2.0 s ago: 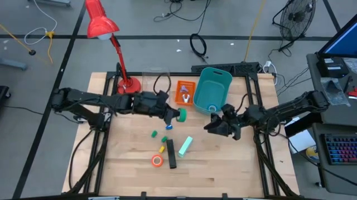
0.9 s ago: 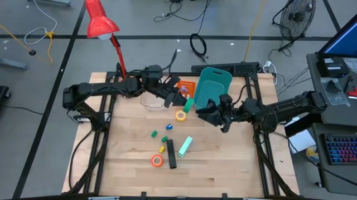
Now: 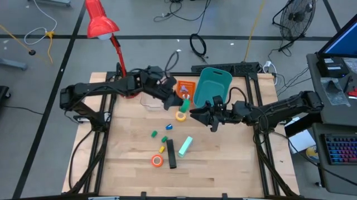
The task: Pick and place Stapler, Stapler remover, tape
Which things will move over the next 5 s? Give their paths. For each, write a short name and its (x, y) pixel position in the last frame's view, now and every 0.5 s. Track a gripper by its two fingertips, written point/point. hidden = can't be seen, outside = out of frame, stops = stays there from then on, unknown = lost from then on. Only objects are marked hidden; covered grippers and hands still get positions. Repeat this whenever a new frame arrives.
green tape roll: (185, 106) (183, 105) (184, 108) (185, 108) (189, 109) (189, 111) (201, 97) hidden hidden hidden hidden
robot's left gripper: (186, 104)/(186, 104) (184, 106)/(184, 106) (186, 105)/(186, 106) (188, 105)/(188, 106) (190, 108)/(190, 108) (190, 109)/(190, 111) (176, 94)/(178, 99) (167, 100)/(169, 105) (164, 104)/(167, 110) (164, 106)/(166, 112) (164, 107)/(166, 113)
robot's right gripper: (190, 115)/(190, 112) (190, 114)/(190, 111) (190, 115)/(190, 111) (190, 115)/(190, 111) (190, 113)/(190, 110) (190, 111)/(190, 110) (194, 104)/(194, 104) (213, 85)/(214, 85) (211, 87)/(212, 87) (214, 95)/(215, 94) (214, 98)/(215, 98)

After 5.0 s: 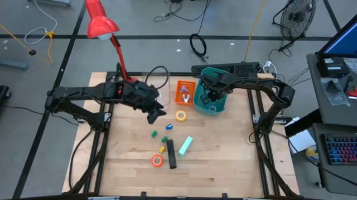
robot's left gripper: (164, 107)/(166, 113) (164, 108)/(166, 114) (165, 107)/(167, 113) (164, 107)/(166, 113) (162, 108)/(165, 114) (162, 110)/(165, 117) (172, 127)/(175, 133) (174, 145)/(178, 150) (172, 151)/(175, 156) stops
robot's right gripper: (214, 98)/(215, 98) (211, 99)/(215, 97) (203, 92)/(208, 90) (200, 103)/(203, 100) (201, 127)/(202, 123) (206, 147)/(207, 141) (214, 159)/(212, 154) (203, 156)/(200, 149) (192, 153)/(186, 143) (189, 146)/(184, 136) (191, 147)/(188, 139)

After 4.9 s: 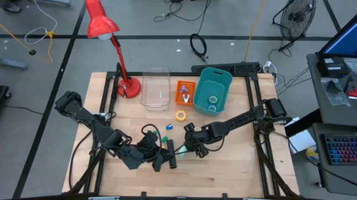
mint green stapler: (185, 146) (184, 148) (184, 150) (184, 151) (184, 150) (184, 149) (186, 147) (193, 144) (194, 146) stops
robot's left gripper: (170, 152)/(174, 157) (170, 152)/(174, 157) (170, 152)/(174, 157) (170, 152)/(174, 157) (170, 152)/(174, 157) (170, 152)/(174, 157) (170, 149)/(174, 155) (171, 140)/(173, 148) (188, 140)/(188, 147) (191, 144)/(191, 152) (189, 141)/(189, 148)
robot's right gripper: (191, 146)/(187, 139) (192, 147)/(190, 143) (192, 150)/(190, 145) (190, 152)/(188, 144) (190, 152)/(187, 143) (194, 150)/(192, 145) (194, 149)/(194, 144) (203, 151)/(204, 146) (205, 154)/(205, 150) stops

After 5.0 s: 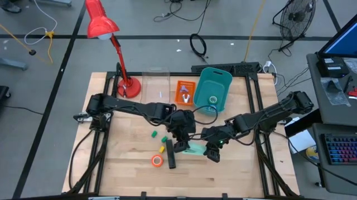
mint green stapler: (195, 149) (194, 149) (192, 153) (185, 131) (165, 98) (156, 89) (160, 92) (165, 97) (167, 98) stops
robot's left gripper: (189, 141)/(189, 148) (188, 143)/(189, 150) (184, 148)/(185, 152) (178, 123)/(179, 127) (158, 92)/(162, 95) (152, 85)/(156, 87) (157, 90)/(161, 92) (162, 100)/(166, 101) (163, 97)/(168, 99) (158, 101)/(162, 104) (147, 127)/(152, 130)
robot's right gripper: (204, 154)/(205, 150) (203, 154)/(204, 150) (200, 159)/(200, 153) (199, 163)/(199, 157) (199, 164)/(195, 159) (198, 162)/(195, 157) (196, 159)/(193, 153) (195, 158)/(192, 152) stops

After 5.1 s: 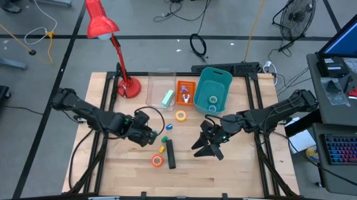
small dark green stapler: (154, 134) hidden hidden hidden (154, 134) hidden hidden hidden hidden (161, 92) hidden
robot's left gripper: (147, 127)/(152, 130) (148, 125)/(153, 128) (148, 121)/(153, 125) (149, 127)/(152, 132) (150, 131)/(154, 135) (150, 128)/(156, 135) (151, 132)/(154, 137) (152, 135)/(154, 137) (157, 129)/(159, 131) (160, 93)/(162, 95) (160, 91)/(163, 92)
robot's right gripper: (194, 156)/(192, 150) (194, 155)/(192, 150) (188, 143)/(188, 138) (187, 135)/(189, 129) stops

